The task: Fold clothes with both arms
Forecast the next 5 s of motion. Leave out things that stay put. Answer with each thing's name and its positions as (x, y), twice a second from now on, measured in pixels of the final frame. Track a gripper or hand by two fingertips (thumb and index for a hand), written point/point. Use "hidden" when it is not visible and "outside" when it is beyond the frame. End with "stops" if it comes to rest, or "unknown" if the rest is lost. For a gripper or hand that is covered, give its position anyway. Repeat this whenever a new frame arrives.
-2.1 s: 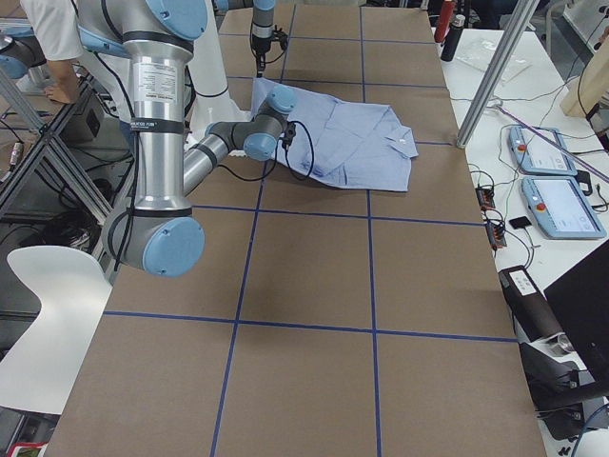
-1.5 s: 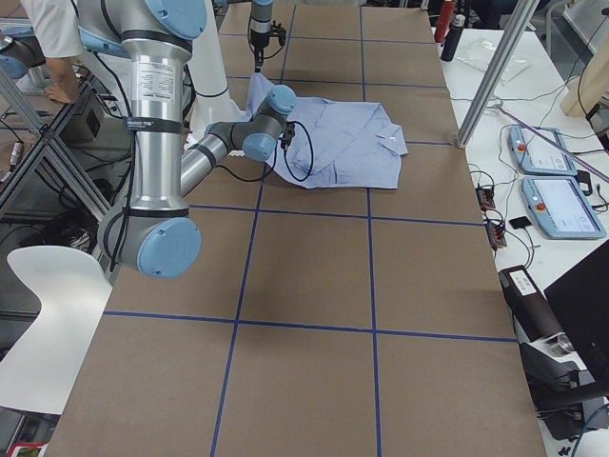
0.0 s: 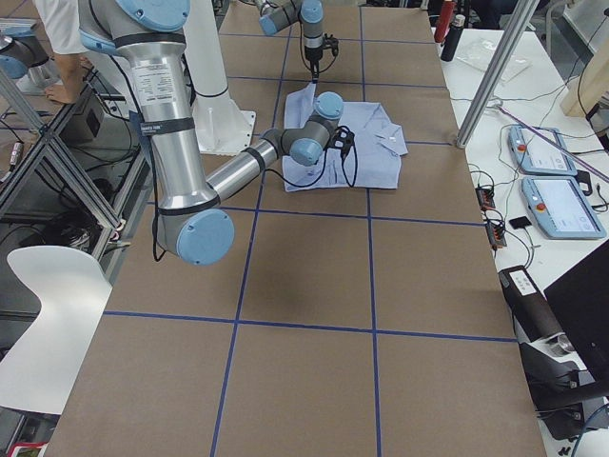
light blue shirt: (344, 141) (345, 141) (346, 141) (348, 141) (352, 140) (355, 140) (357, 140) stops
robot's left gripper: (315, 83)/(315, 83) (322, 82)/(322, 82) (326, 81)/(326, 81) (333, 77)/(333, 77) (347, 71)/(347, 71) (364, 83)/(364, 83) (376, 81)/(376, 81) (378, 83)/(378, 83) (379, 83)/(379, 83) (381, 80)/(382, 82) (381, 65)/(383, 75)
robot's right gripper: (315, 159)/(315, 159) (319, 164)/(319, 164) (323, 165)/(323, 165) (338, 158)/(338, 158) (360, 150)/(360, 150) (377, 155)/(377, 155) (391, 159)/(391, 159) (393, 167)/(393, 167) (394, 162)/(394, 162) (396, 158)/(393, 166) (384, 156)/(379, 177)

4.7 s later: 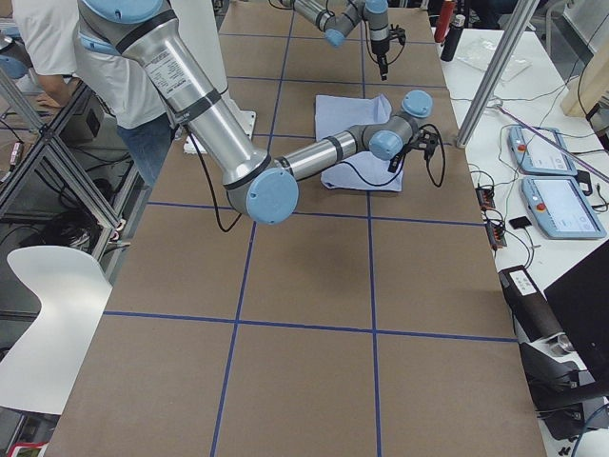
light blue shirt: (361, 143) (361, 143) (361, 143) (361, 143) (361, 143) (360, 143) (358, 143) (341, 152) (316, 166) (302, 172) (293, 176)
human hand on the right: (43, 96)/(38, 102) (63, 91)/(62, 97) (81, 87)/(84, 93) (77, 85)/(80, 93) (74, 84)/(76, 93) (71, 84)/(73, 93) (68, 87)/(72, 96) (68, 83)/(69, 91) (68, 75)/(65, 83) stops
robot's left gripper: (383, 75)/(384, 79) (380, 62)/(382, 73) (377, 57)/(379, 68) (376, 56)/(379, 67) (376, 57)/(378, 67) (376, 57)/(378, 67) (376, 57)/(378, 67) (374, 54)/(377, 65) (373, 53)/(376, 63) (373, 53)/(375, 63) (352, 58)/(353, 68)
robot's right gripper: (394, 158)/(390, 171) (373, 157)/(368, 178) (334, 163)/(329, 183) (325, 167)/(320, 186) (330, 172)/(326, 188) (331, 175)/(327, 189) (326, 179)/(326, 179) (303, 178)/(302, 178) (261, 182)/(261, 182) (226, 178)/(226, 179) (253, 156)/(247, 170)

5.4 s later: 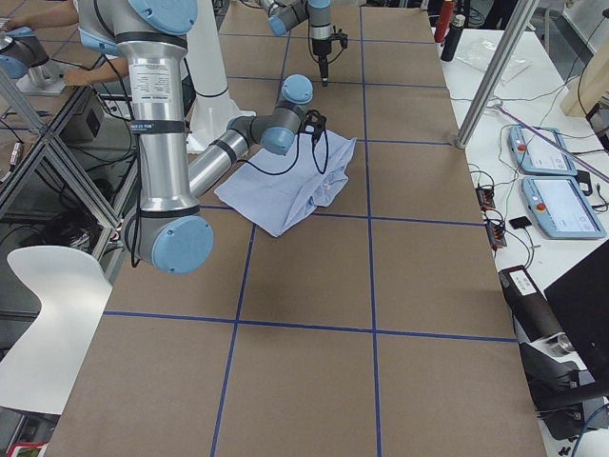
light blue shirt: (286, 178) (286, 178) (286, 178) (286, 178) (286, 178) (287, 177) (305, 165) (322, 153) (334, 147) (341, 145) (346, 144)
human hand on the right: (69, 73)/(64, 81) (74, 71)/(70, 79) (79, 68)/(75, 76) (77, 70)/(73, 79) (69, 76)/(65, 86) (68, 75)/(65, 85) (67, 77)/(64, 86) stops
robot's left gripper: (324, 78)/(326, 86) (309, 102)/(311, 109) (302, 112)/(302, 118) (297, 115)/(298, 120) (297, 117)/(298, 121) (298, 118)/(298, 119) (314, 105)/(314, 105) (356, 104)/(356, 104) (387, 105)/(387, 105) (401, 107)/(401, 107) (401, 102)/(403, 107)
robot's right gripper: (292, 130)/(284, 152) (312, 111)/(305, 135) (314, 111)/(307, 135) (314, 112)/(307, 136) (315, 113)/(307, 136) (315, 114)/(307, 137) (316, 114)/(308, 138) (317, 114)/(310, 137) (318, 114)/(311, 137) (320, 114)/(313, 138) (327, 117)/(322, 141)

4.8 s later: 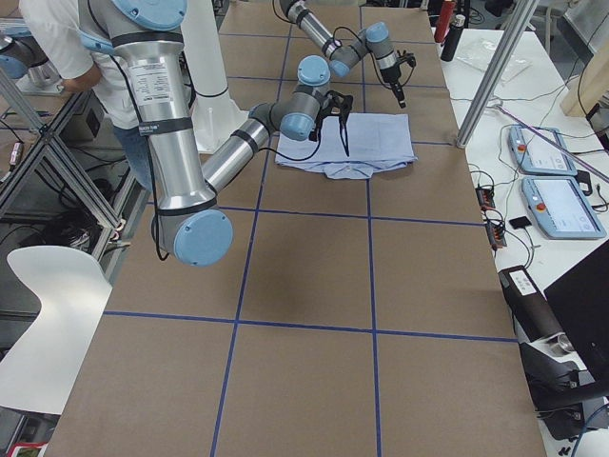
human hand on the right: (63, 81)/(61, 89) (61, 81)/(60, 89) (60, 82)/(59, 91) (58, 83)/(59, 92) (62, 79)/(62, 88) (66, 75)/(64, 84) (63, 70)/(61, 79) (37, 66)/(34, 72) (11, 61)/(7, 65) (15, 55)/(10, 63) (28, 49)/(23, 64)
robot's left gripper: (402, 105)/(403, 107) (390, 93)/(394, 100) (373, 76)/(376, 84) (370, 73)/(372, 81) (370, 74)/(373, 81) (370, 73)/(373, 80) (369, 74)/(372, 81) (368, 74)/(371, 81) (368, 74)/(370, 81) (358, 69)/(360, 74) (323, 79)/(325, 84)
robot's right gripper: (324, 115)/(317, 138) (328, 130)/(326, 152) (330, 134)/(331, 152) (336, 140)/(339, 156) (335, 149)/(340, 162) (331, 151)/(337, 163) (330, 156)/(336, 168) (340, 167)/(347, 179) (351, 171)/(359, 184) (346, 149)/(353, 166) (326, 120)/(327, 139)

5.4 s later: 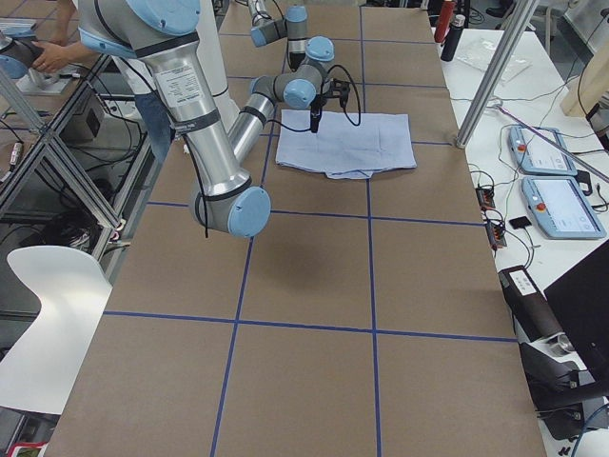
human hand on the right: (37, 45)/(32, 65) (29, 44)/(24, 59) (21, 43)/(15, 53) (19, 43)/(13, 52) (19, 43)/(13, 52) (14, 47)/(7, 60) (8, 52)/(2, 62) (5, 53)/(0, 56) (5, 47)/(0, 49) (5, 42)/(0, 42) (5, 40)/(0, 40)
robot's left gripper: (301, 96)/(303, 101) (285, 109)/(287, 114) (286, 112)/(287, 116) (287, 113)/(288, 116) (290, 114)/(290, 114) (293, 113)/(293, 113) (296, 112)/(296, 112) stops
robot's right gripper: (317, 112)/(314, 132) (314, 110)/(310, 130) (313, 110)/(309, 130) (309, 112)/(306, 131) (308, 114)/(304, 133) (299, 122)/(291, 139) (288, 131)/(277, 145) (287, 140)/(274, 153) (289, 142)/(276, 154) stops

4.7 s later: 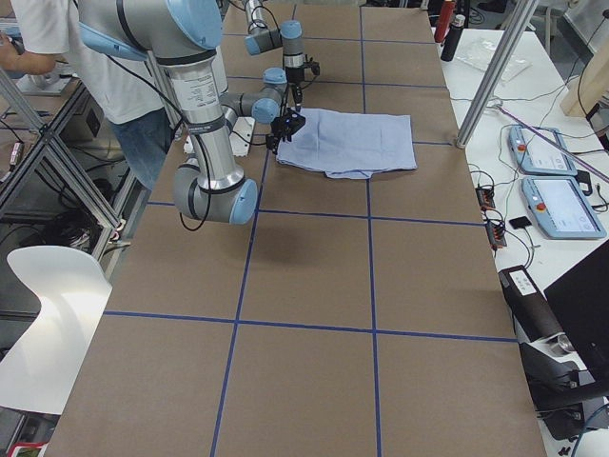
light blue shirt: (347, 143) (347, 143) (348, 143) (348, 143) (340, 141) (331, 139) (322, 137) (314, 134) (306, 131) (305, 130) (311, 131)
human hand on the right: (5, 40)/(0, 40) (5, 40)/(0, 40) (19, 62)/(16, 66) (36, 87)/(34, 95) (39, 89)/(35, 96) (42, 91)/(36, 98) (46, 93)/(36, 99) (49, 87)/(45, 93) (52, 80)/(54, 87) (56, 77)/(60, 85) (59, 79)/(62, 88)
robot's left gripper: (299, 111)/(299, 111) (299, 111)/(299, 111) (299, 111)/(299, 112) (299, 111)/(299, 111) (300, 111)/(300, 111) (295, 106)/(295, 107) (278, 86)/(278, 86) (255, 70)/(255, 70) (262, 67)/(262, 67) (294, 71)/(294, 71) (316, 82)/(317, 82)
robot's right gripper: (289, 142)/(276, 154) (289, 146)/(276, 157) (287, 149)/(278, 157) (285, 150)/(282, 153) (286, 148)/(285, 148) (279, 135)/(278, 135) (265, 121)/(264, 122) (253, 101)/(252, 102) (267, 101)/(266, 101) (301, 112)/(300, 113) (323, 122)/(322, 122)

